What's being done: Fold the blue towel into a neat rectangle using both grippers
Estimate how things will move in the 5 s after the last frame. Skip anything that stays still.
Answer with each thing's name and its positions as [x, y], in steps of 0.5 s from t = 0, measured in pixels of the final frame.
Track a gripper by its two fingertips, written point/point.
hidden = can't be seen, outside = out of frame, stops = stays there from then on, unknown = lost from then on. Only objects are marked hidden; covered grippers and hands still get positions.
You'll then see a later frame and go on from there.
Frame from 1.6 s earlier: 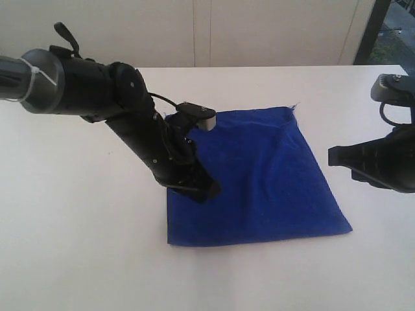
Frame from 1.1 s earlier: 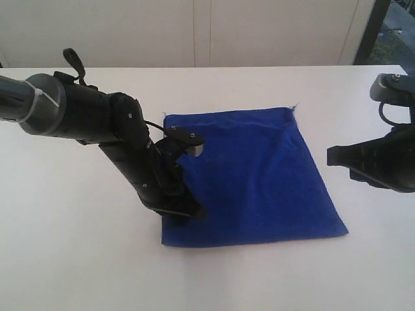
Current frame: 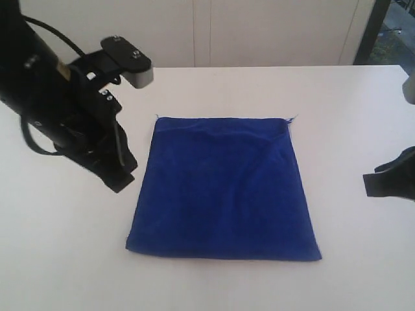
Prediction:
blue towel: [222, 190] [222, 190] [222, 190] [222, 190] [222, 190] [222, 190] [222, 190] [218, 195] [211, 203] stops
robot's left gripper: [129, 170]/[131, 172] [114, 219]/[114, 221] [124, 212]/[127, 231] [132, 208]/[134, 237] [134, 219]/[132, 255] [135, 226]/[132, 262] [136, 225]/[134, 261] [133, 248]/[133, 252] [116, 258]/[116, 263] stops
robot's right gripper: [381, 175]/[381, 175] [321, 218]/[323, 215] [311, 241]/[315, 217] [317, 259]/[316, 228] [316, 263]/[313, 231] [313, 268]/[310, 236] [313, 274]/[310, 246] [311, 262]/[311, 260] [320, 265]/[320, 264] [327, 280]/[325, 252] [315, 287]/[310, 258]

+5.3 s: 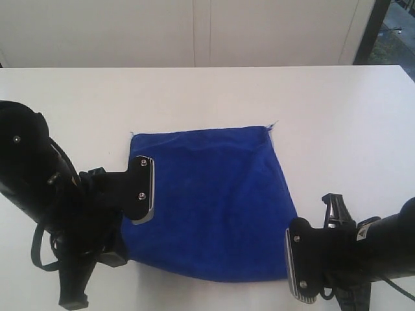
blue towel: [209, 206] [210, 212] [208, 207] [204, 186] [205, 176] [208, 166] [206, 161] [206, 163] stops
robot's left gripper: [119, 258]/[119, 262] [114, 264]/[114, 269] [112, 256]/[112, 261] [101, 170]/[103, 174] [106, 135]/[108, 138] [123, 118]/[125, 121] [127, 117]/[130, 120] [135, 121]/[137, 124] [130, 114]/[142, 131] [110, 118]/[112, 119] [96, 126]/[99, 126]
robot's right gripper: [312, 281]/[310, 266] [312, 275]/[312, 274] [312, 239]/[312, 238] [296, 168]/[296, 167] [292, 129]/[292, 128] [290, 116]/[291, 115] [278, 113]/[278, 112] [274, 113]/[274, 112] [270, 118]/[278, 106] [282, 99]/[283, 99] [260, 120]/[261, 120]

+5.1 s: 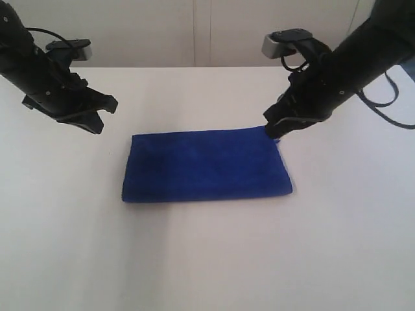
robot's left gripper: [98, 129]/[100, 129] [104, 140]/[106, 140] [128, 150]/[130, 149] [136, 148]/[137, 147] [142, 143]/[144, 143] [118, 128]/[120, 128] [155, 141]/[157, 141] [154, 146]/[155, 146] [154, 135]/[156, 135] [152, 148]/[154, 148] [156, 138]/[158, 138]
robot's right gripper: [268, 133]/[268, 133] [311, 163]/[311, 163] [292, 175]/[292, 175] [284, 183]/[285, 183] [285, 185]/[285, 185] [286, 150]/[286, 150] [269, 168]/[269, 168] [270, 174]/[270, 174] [268, 156]/[268, 156] [268, 166]/[268, 166] [268, 156]/[268, 156]

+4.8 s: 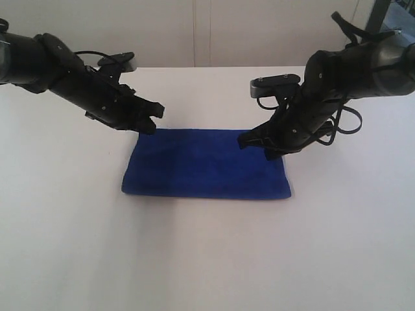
robot's left gripper: [153, 131]/[155, 131] [162, 158]/[163, 158] [162, 145]/[164, 145] [156, 160]/[158, 160] [156, 142]/[158, 142] [150, 154]/[152, 154] [140, 146]/[142, 146] [97, 171]/[100, 171] [12, 124]/[15, 125] outside outside
robot's right gripper: [268, 157]/[268, 157] [268, 156]/[268, 156] [268, 156]/[268, 156] [268, 156]/[268, 156] [268, 156]/[268, 156] [267, 154]/[267, 154] [277, 139]/[277, 139] [321, 166]/[321, 166] outside outside outside

